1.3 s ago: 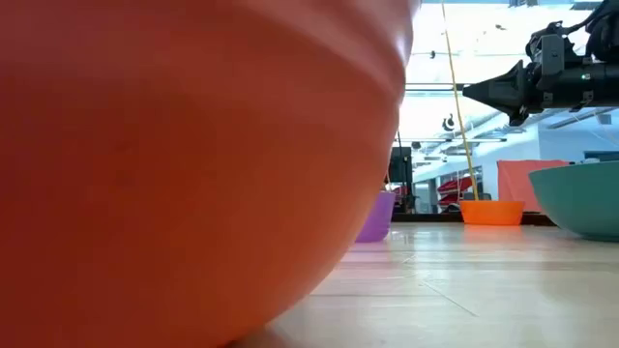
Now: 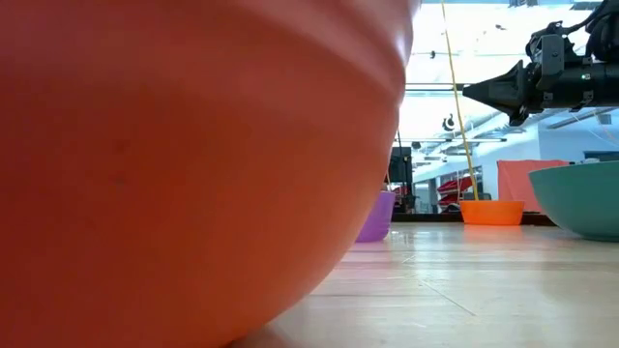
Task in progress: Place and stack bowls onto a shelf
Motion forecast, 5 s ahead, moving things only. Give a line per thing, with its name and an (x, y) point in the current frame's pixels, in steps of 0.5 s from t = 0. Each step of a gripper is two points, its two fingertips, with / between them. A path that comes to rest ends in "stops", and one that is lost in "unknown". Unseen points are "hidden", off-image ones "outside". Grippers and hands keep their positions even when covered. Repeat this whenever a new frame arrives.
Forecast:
robot's right gripper: (464, 99)/(464, 99) (464, 92)/(464, 92) (465, 86)/(465, 86) (469, 94)/(469, 94) (499, 53)/(499, 53) (514, 50)/(512, 58) (581, 99)/(575, 109) (572, 135)/(568, 140) (563, 150)/(560, 154) (562, 171)/(558, 176) (563, 174)/(560, 179)

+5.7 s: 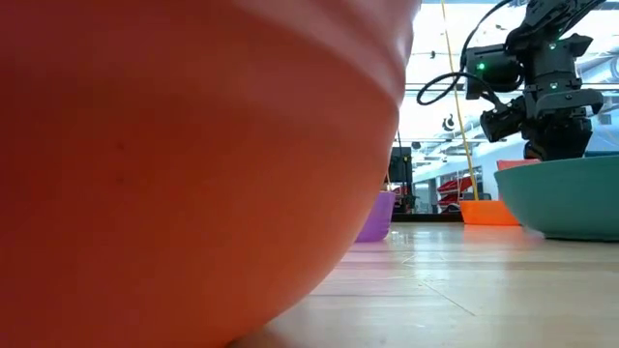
teal bowl: (579, 197) (508, 143) (413, 72) hidden hidden hidden hidden hidden hidden hidden hidden
robot's left gripper: (173, 70)/(171, 68) (171, 47)/(169, 44) (171, 47)/(169, 44) (166, 26)/(164, 23) (130, 24)/(129, 22) (125, 27)/(125, 25) stops
robot's right gripper: (557, 182)/(557, 182) (493, 137)/(493, 137) (421, 68)/(421, 68) (368, 54)/(368, 54) (315, 49)/(315, 49) (295, 69)/(295, 69) (297, 96)/(297, 96) (295, 104)/(295, 104) stops

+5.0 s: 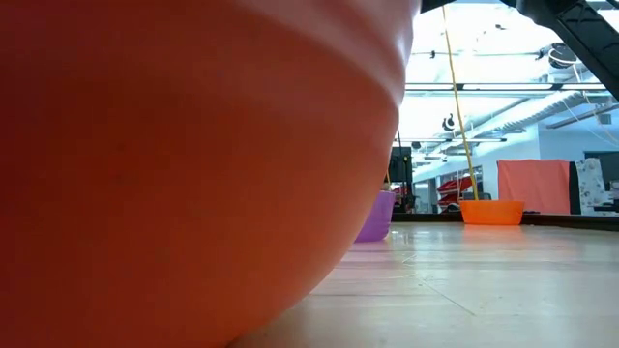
robot's right gripper: (291, 101)/(294, 102) (286, 92)/(288, 93) (309, 91)/(311, 92) (337, 97)/(337, 97) (334, 137)/(334, 137) (311, 130)/(311, 130) (308, 126)/(308, 126) (307, 125)/(307, 125) (316, 132)/(316, 132) (350, 133)/(350, 133) (388, 94)/(388, 94)

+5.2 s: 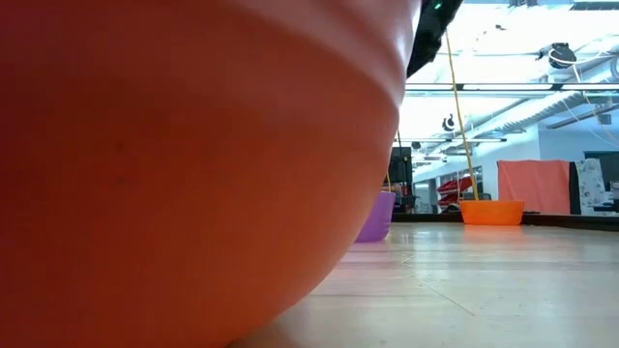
gray bowl: hidden hidden hidden hidden hidden hidden hidden hidden hidden (531, 31) (477, 24)
robot's left gripper: (127, 18)/(126, 15) (150, 39)/(149, 37) (151, 22)/(149, 20) (151, 22)/(149, 20) (151, 23)/(150, 21) (151, 24)/(150, 21) (155, 14)/(154, 11) stops
robot's right gripper: (401, 78)/(401, 79) (493, 51)/(493, 51) (530, 3)/(531, 15) outside outside outside outside outside outside (505, 54)/(505, 54) (413, 57)/(413, 57)

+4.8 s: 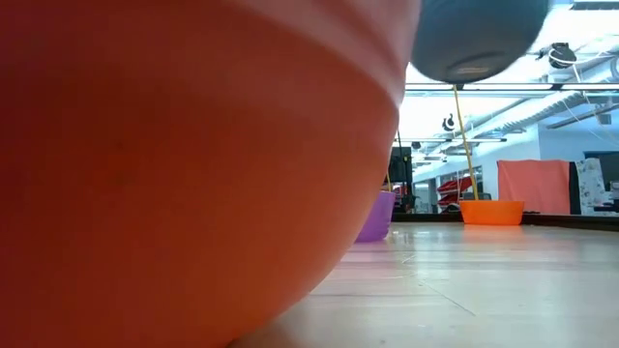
robot's right gripper: (458, 60)/(458, 60) (370, 45)/(370, 45) (334, 47)/(334, 47) (299, 25)/(299, 25) (289, 54)/(289, 54) (293, 64)/(293, 64) (291, 79)/(291, 79) (292, 88)/(292, 88) (293, 102)/(293, 102) (292, 102)/(292, 103) (285, 96)/(288, 98)

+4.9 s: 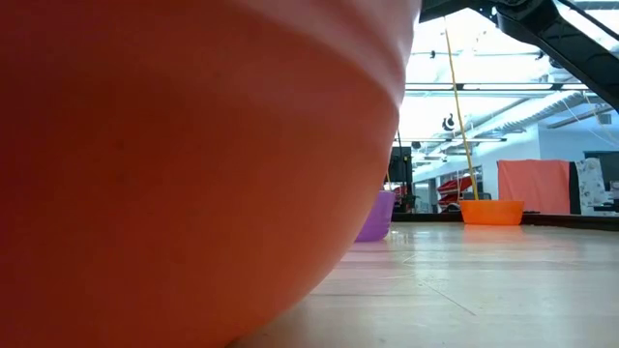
robot's left gripper: (156, 14)/(155, 11) (155, 16)/(154, 13) (155, 16)/(154, 13) (149, 14)/(149, 13) (144, 8)/outside outside outside outside outside outside outside
robot's right gripper: (287, 99)/(289, 101) (281, 89)/(285, 93) (285, 44)/(287, 47) outside outside outside outside outside outside outside outside

